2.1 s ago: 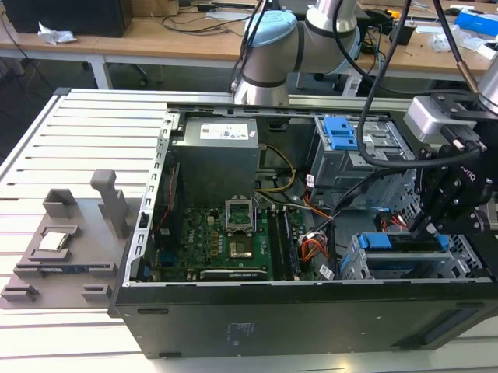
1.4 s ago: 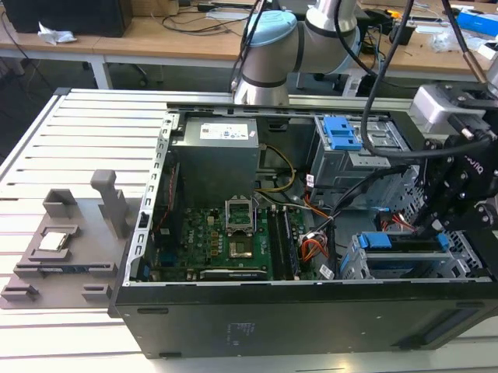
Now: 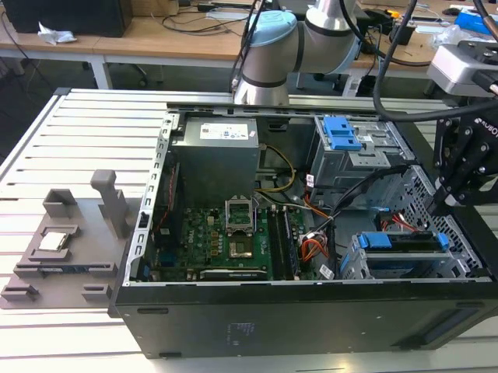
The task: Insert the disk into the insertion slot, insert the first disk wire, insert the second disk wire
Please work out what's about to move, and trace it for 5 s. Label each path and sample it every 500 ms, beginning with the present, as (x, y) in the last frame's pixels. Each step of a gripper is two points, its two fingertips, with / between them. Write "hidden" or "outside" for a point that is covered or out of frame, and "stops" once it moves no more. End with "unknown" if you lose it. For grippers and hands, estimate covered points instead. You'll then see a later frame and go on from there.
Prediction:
gripper: (438, 209)/(438, 209) (435, 203)/(442, 215) (427, 197)/(435, 210) (413, 194)/(421, 206) (393, 198)/(400, 210) (389, 202)/(397, 214) (380, 201)/(388, 212) (378, 203)/(386, 214) (383, 213)/(392, 223) (384, 214)/(393, 224) (388, 218)/(389, 219)

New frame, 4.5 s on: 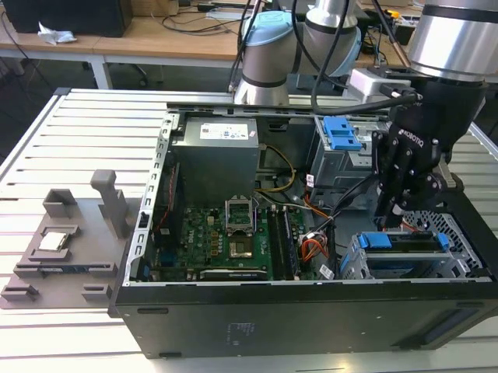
blue disk data cable: (381, 213) (382, 214) (383, 216) (385, 217) (387, 219) (390, 221) (394, 223) (396, 225) stops
gripper: (384, 214)/(393, 224) (388, 218)/(389, 219) (393, 218)/(394, 220) (395, 219)/(396, 220) (399, 220)/(400, 221) (405, 223)/(406, 225) (408, 228)/(409, 229) (408, 232)/(409, 234) (408, 232)/(410, 235) (413, 220)/(417, 226) (416, 226)/(416, 227)

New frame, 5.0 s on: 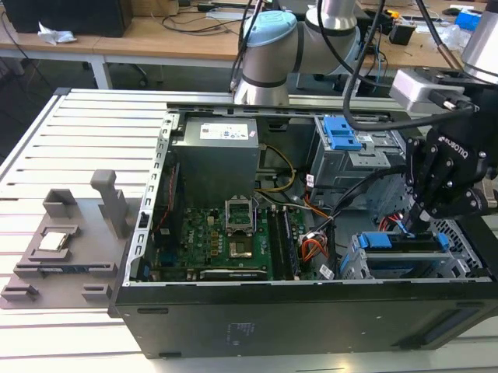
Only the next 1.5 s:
gripper: (416, 226)/(416, 227) (421, 237)/(421, 238) (418, 235)/(419, 236) (414, 225)/(415, 225)

